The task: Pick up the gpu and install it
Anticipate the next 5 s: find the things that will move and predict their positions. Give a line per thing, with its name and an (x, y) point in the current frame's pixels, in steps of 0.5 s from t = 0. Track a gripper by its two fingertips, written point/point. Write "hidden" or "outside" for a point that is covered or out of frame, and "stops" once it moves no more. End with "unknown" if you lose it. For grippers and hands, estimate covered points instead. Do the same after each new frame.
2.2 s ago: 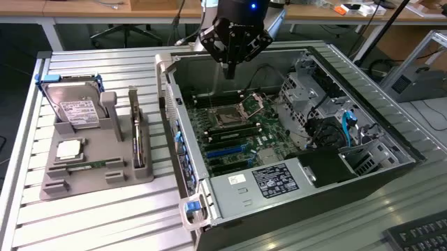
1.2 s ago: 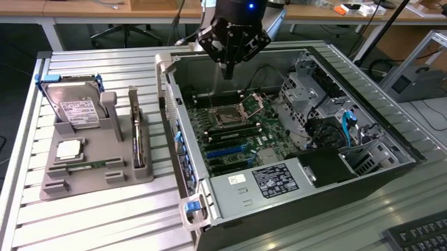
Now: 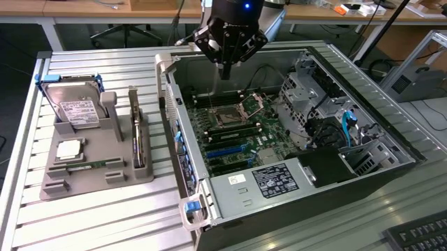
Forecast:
gripper: (224, 76)/(223, 76) (222, 76)/(221, 76) (220, 76)/(220, 76) (218, 76)/(217, 76) (215, 76)/(215, 76) (213, 77)/(213, 77) (211, 77)/(211, 77) (209, 77)/(208, 77) (207, 77)/(206, 77) (205, 77)/(204, 77) (203, 78)/(202, 78)

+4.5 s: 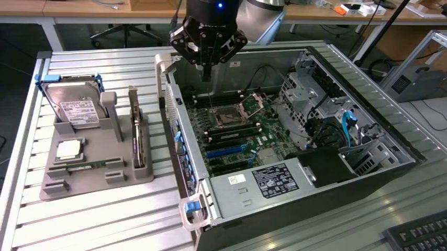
gripper: (205, 77)/(204, 77) (203, 78)/(202, 78) (200, 78)/(200, 78) (198, 78)/(198, 78) (195, 78)/(195, 78) (193, 78)/(193, 78) (190, 79)/(190, 79) (187, 79)/(187, 79) (183, 79)/(183, 79) (179, 80)/(179, 80) (177, 80)/(176, 80)

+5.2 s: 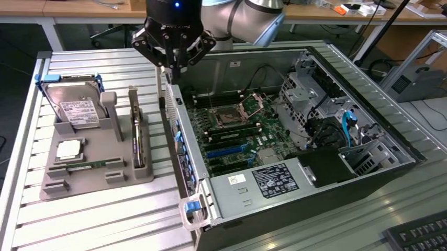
gripper: (175, 80)/(175, 80) (172, 80)/(171, 80) (169, 81)/(169, 81) (165, 81)/(165, 81) (162, 81)/(162, 81) (159, 82)/(158, 82) (154, 82)/(153, 82) (149, 83)/(149, 83) (145, 83)/(145, 83) (142, 83)/(142, 83) (138, 84)/(138, 84)

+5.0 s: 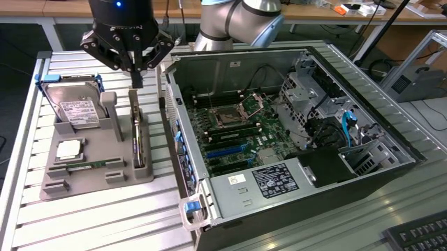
gripper: (138, 84)/(138, 84) (134, 84)/(134, 84) (130, 84)/(130, 84) (126, 85)/(126, 85) (123, 85)/(122, 85) (117, 86)/(117, 86) (113, 86)/(113, 86) (109, 86)/(108, 86) (105, 87)/(104, 87) (100, 87)/(100, 87) (97, 88)/(96, 88)

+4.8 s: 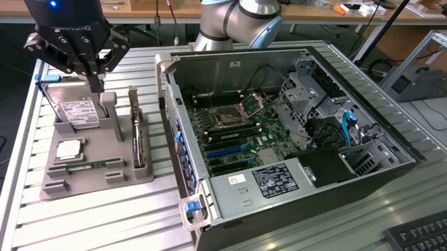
gripper: (98, 88)/(98, 88) (94, 88)/(94, 88) (90, 88)/(90, 88) (84, 89)/(84, 89) (80, 89)/(79, 89) (75, 90)/(75, 90) (71, 90)/(71, 90) (67, 91)/(67, 91) (64, 91)/(63, 91) (60, 92)/(59, 92) (54, 92)/(54, 92)

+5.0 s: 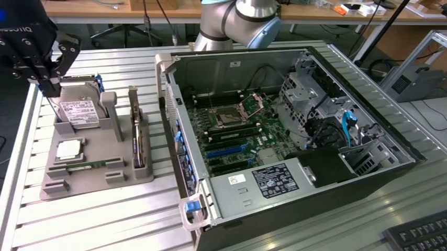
gripper: (54, 92)/(54, 92) (50, 93)/(49, 93) (45, 93)/(45, 93) (41, 93)/(41, 93) (37, 94)/(37, 94) (31, 94)/(31, 94) (27, 95)/(26, 95) (23, 95)/(22, 95) (17, 96)/(17, 96) (12, 96)/(12, 96) (6, 97)/(6, 97)

